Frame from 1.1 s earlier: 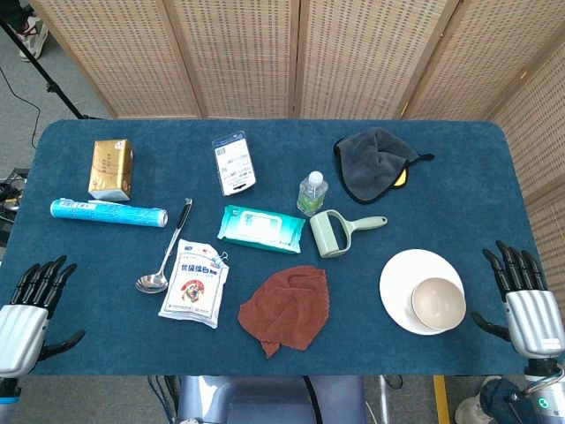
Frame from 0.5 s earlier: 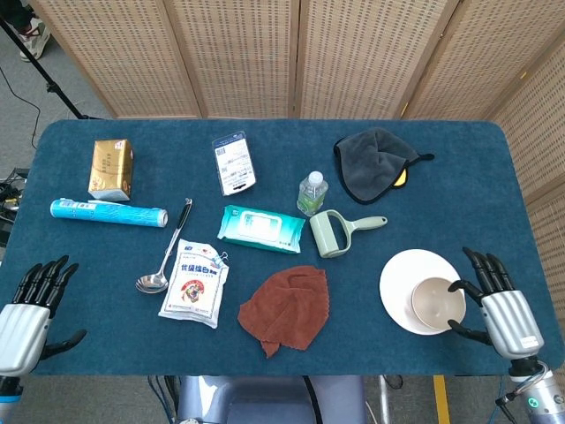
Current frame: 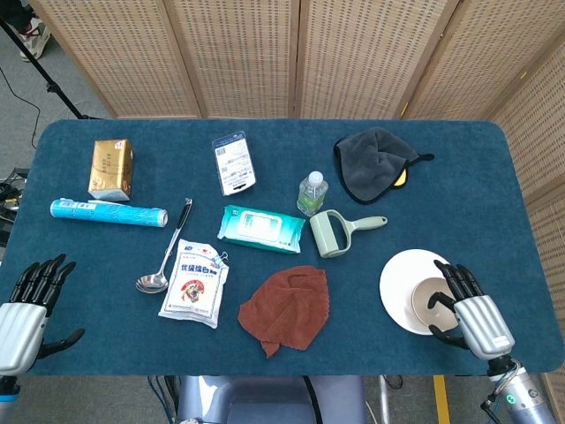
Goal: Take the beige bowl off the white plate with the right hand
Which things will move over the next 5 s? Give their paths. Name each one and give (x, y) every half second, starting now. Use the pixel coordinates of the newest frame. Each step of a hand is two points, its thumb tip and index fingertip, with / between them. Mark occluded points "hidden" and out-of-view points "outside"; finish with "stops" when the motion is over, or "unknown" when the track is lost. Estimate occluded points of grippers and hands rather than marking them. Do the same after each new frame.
beige bowl: (439, 303) (439, 303) (439, 303) (439, 303) (431, 302) (427, 295) (405, 288) (374, 300) (355, 322) stops
right robot hand: (430, 326)/(430, 307) (432, 328)/(430, 314) (431, 331)/(429, 318) (432, 330)/(430, 320) (433, 329)/(433, 323) (434, 323)/(435, 318) (416, 317)/(416, 312) (389, 328)/(387, 323) (374, 347)/(369, 338) (376, 351)/(354, 313) (402, 336)/(381, 293)

